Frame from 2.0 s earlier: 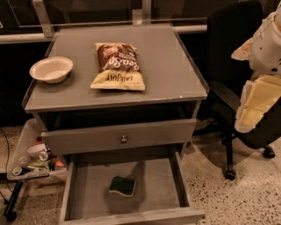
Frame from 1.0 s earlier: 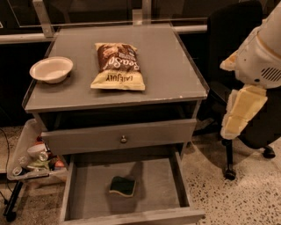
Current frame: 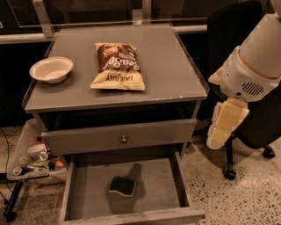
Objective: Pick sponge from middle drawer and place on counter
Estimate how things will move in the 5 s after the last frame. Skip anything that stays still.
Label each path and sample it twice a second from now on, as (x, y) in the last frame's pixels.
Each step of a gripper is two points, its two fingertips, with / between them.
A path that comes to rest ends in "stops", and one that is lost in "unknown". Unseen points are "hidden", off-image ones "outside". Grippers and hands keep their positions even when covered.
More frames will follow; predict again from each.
white gripper with yellow fingers: (213, 147)/(209, 80) (197, 154)/(197, 93) (185, 163)/(187, 109) (181, 168)/(184, 114) (172, 174)/(177, 121) (160, 181)/(168, 130) (156, 185)/(165, 133) (148, 188)/(159, 140) (142, 189)/(155, 145) (136, 191)/(150, 149) (127, 196)/(141, 152)

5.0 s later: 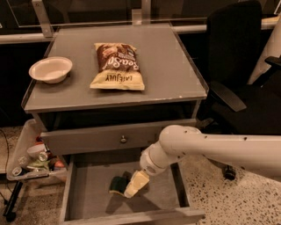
white gripper with yellow fingers: (127, 196)/(141, 152) (121, 196)/(136, 154) (119, 198)/(135, 157) (117, 200)/(133, 161) (117, 202)/(133, 163) (113, 203)/(130, 166) (112, 203)/(128, 166) (112, 204)/(128, 167) (112, 205)/(127, 169) (111, 203)/(124, 171) (110, 193)/(121, 174)

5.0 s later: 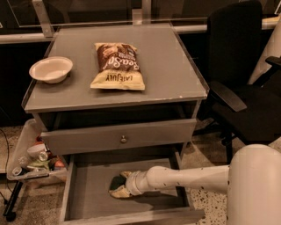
green and yellow sponge: (122, 186) (122, 186) (122, 187) (123, 187) (126, 188) (131, 183) (137, 181) (145, 178) (149, 174) (154, 166) (159, 159)
white gripper with yellow fingers: (110, 193)/(121, 174) (110, 191)/(121, 175) (109, 192)/(120, 176) (110, 192)/(121, 176) (112, 193)/(123, 177) (117, 188)/(129, 171) (122, 185)/(134, 168) (129, 182)/(142, 165) (133, 178)/(147, 160) (138, 170)/(152, 153) (142, 162)/(157, 145)

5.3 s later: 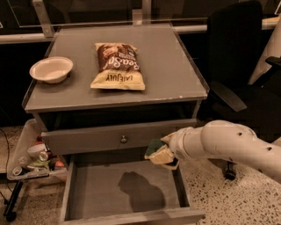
green and yellow sponge: (162, 154) (168, 146) (174, 137) (181, 127) (191, 109) (196, 94) (196, 82) (190, 76) (180, 72) (177, 73) (173, 73)
white gripper with yellow fingers: (145, 157)/(160, 140) (150, 148)/(167, 131) (156, 140)/(173, 122) (161, 128)/(180, 111) (170, 110)/(191, 93) (175, 95)/(196, 78) (176, 83)/(196, 67) (170, 77)/(189, 62) (161, 73)/(179, 59) (158, 74)/(175, 60) (155, 75)/(172, 61)

